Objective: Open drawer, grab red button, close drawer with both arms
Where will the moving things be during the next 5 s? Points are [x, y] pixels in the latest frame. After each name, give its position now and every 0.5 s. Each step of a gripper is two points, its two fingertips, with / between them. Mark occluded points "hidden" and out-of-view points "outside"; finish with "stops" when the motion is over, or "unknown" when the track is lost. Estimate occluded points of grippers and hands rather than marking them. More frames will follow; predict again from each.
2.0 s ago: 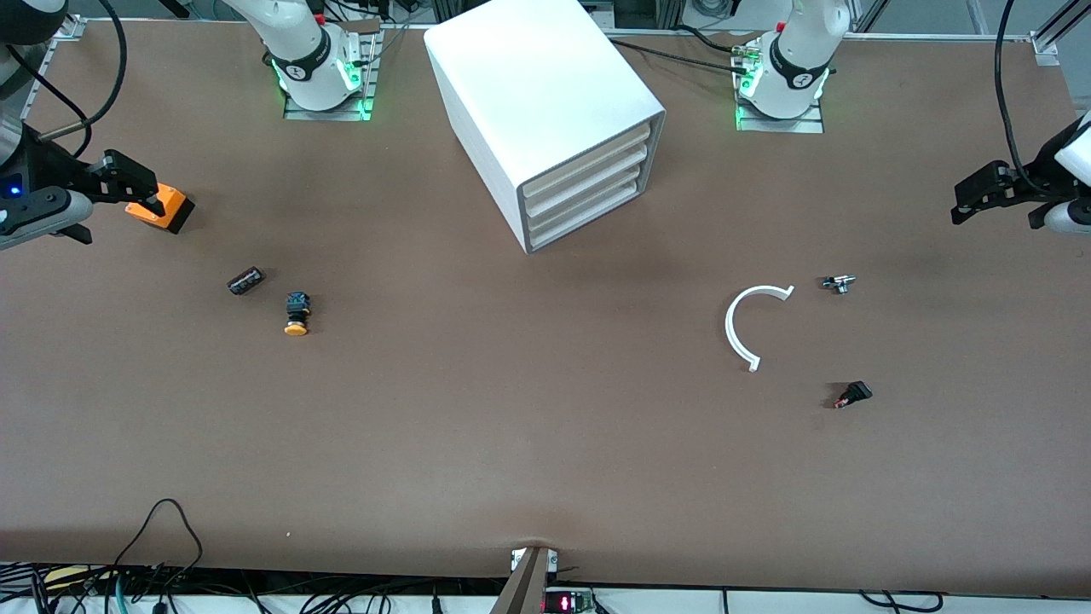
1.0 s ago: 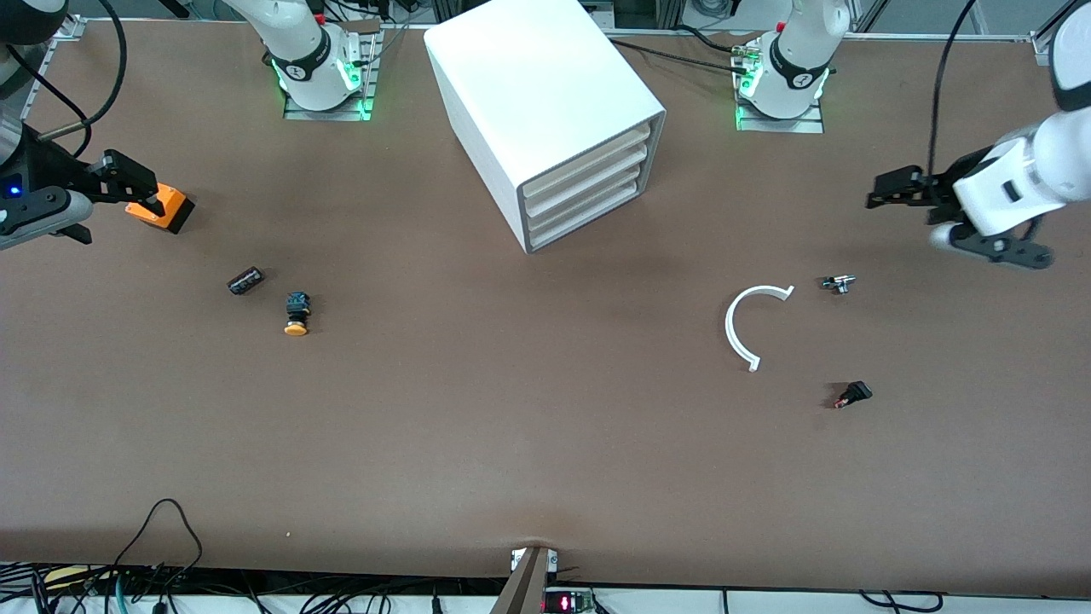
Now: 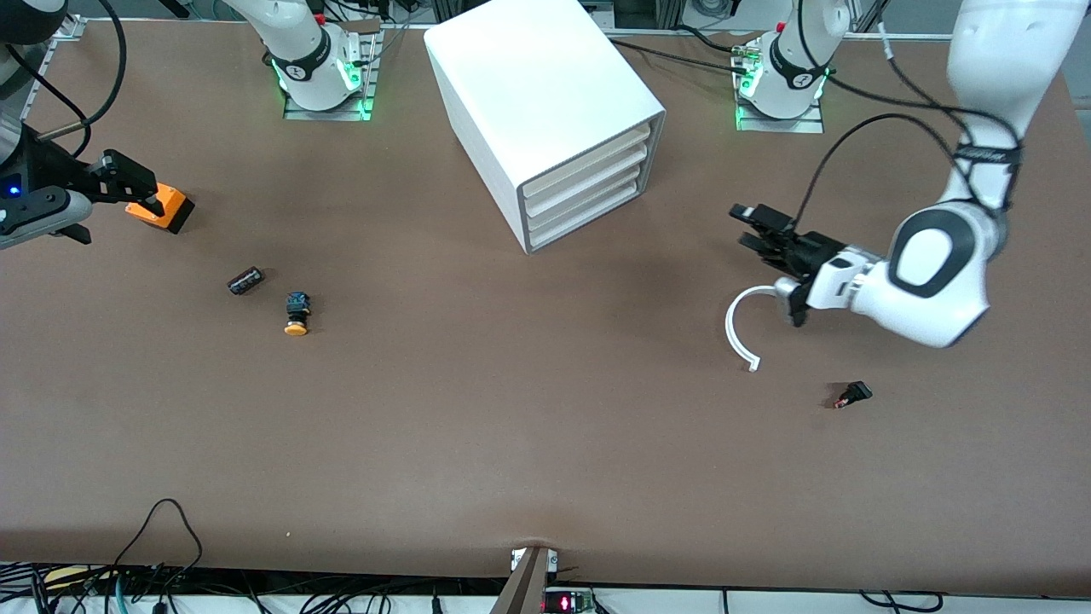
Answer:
white drawer: [557, 140] [557, 140] [557, 140] [557, 140] [557, 140] [561, 146] [574, 165] [584, 180] [592, 192] [601, 204] [605, 210]
red push button: hidden hidden hidden hidden hidden hidden [557, 184] [562, 190] [570, 200] [579, 211] [583, 217]
robot's left gripper: [730, 209]/[738, 236] [664, 194]/[662, 215] [593, 170]/[594, 189] [580, 171]/[580, 185] [578, 175]/[578, 178] [579, 182]/[580, 185] [592, 206]/[593, 208] [609, 233]/[610, 236] [623, 253]/[624, 255] [626, 251]/[631, 256] [666, 270]/[671, 276]
robot's right gripper: [91, 237]/[158, 212] [91, 237]/[158, 212] [91, 237]/[158, 212] [91, 237]/[158, 212] [91, 237]/[158, 212] [96, 256]/[163, 233] [100, 259]/[166, 235] [126, 258]/[189, 232] [223, 255]/[279, 222] [375, 248]/[431, 220] [513, 244]/[565, 222]

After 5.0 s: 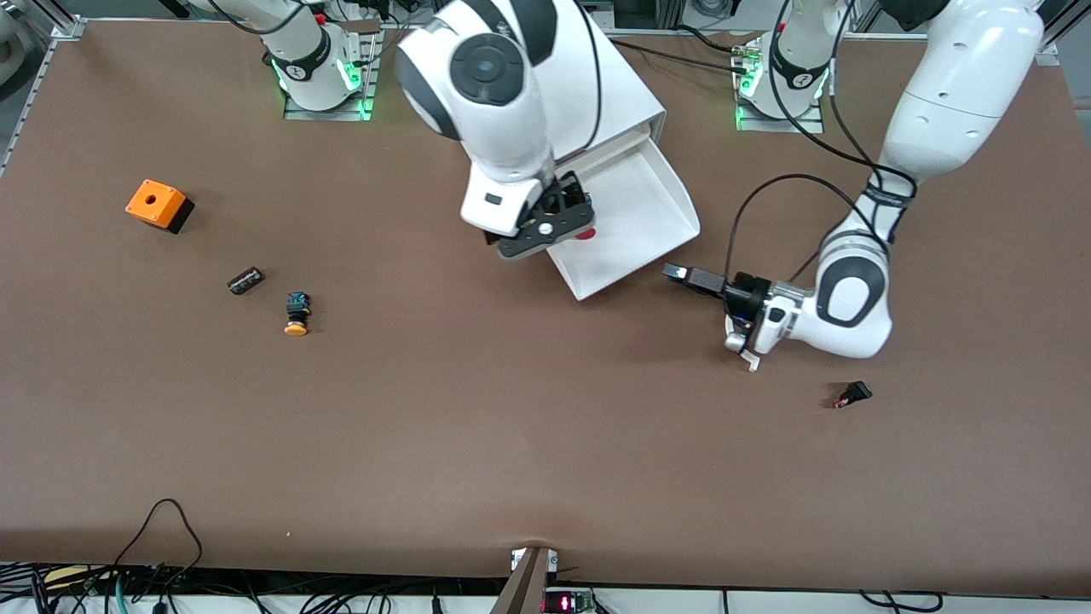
red push button: [583, 217] [583, 217] [583, 217] hidden hidden hidden hidden hidden [297, 296] [254, 305] [214, 314]
robot's left gripper: [663, 269]/[669, 275] [736, 279]/[745, 290] [796, 289]/[815, 306] [875, 293]/[912, 316] [931, 302]/[983, 324] [978, 295]/[1044, 293] [994, 284]/[1062, 277] [997, 283]/[1066, 275] [977, 281]/[1049, 274] [937, 268]/[1006, 263] [801, 299]/[856, 284]
robot's right gripper: [510, 243]/[563, 222] [551, 227]/[601, 211] [563, 222]/[608, 209] [562, 228]/[603, 217] [564, 232]/[599, 223] [573, 231]/[589, 226] [569, 233]/[587, 230] [463, 254]/[483, 246] [251, 318]/[268, 307] [182, 338]/[197, 328] [207, 329]/[221, 320]

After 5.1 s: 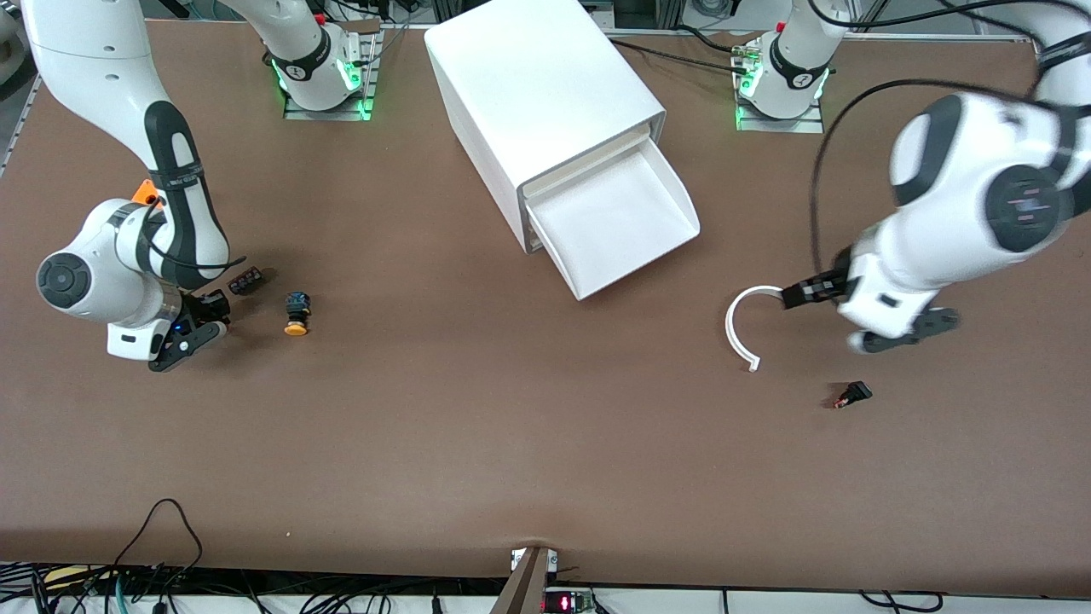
white drawer: [605, 210] [605, 210] [605, 209] [591, 188] [568, 156] [557, 140] stops
robot's left gripper: [785, 301]/[839, 285] [688, 301]/[732, 281] [642, 290]/[682, 270] [609, 269]/[648, 248] [572, 236]/[611, 215] [558, 222]/[597, 202] [565, 232]/[604, 212] [634, 287]/[678, 269] [735, 292]/[788, 279] [854, 258]/[913, 248] [917, 226]/[982, 223]
robot's right gripper: [208, 329]/[222, 320] [197, 339]/[232, 318] [188, 340]/[235, 316] [154, 279]/[210, 252] [120, 234]/[181, 203] [95, 228]/[159, 198] [105, 227]/[169, 199] [122, 226]/[187, 207] [134, 231]/[199, 212] stops

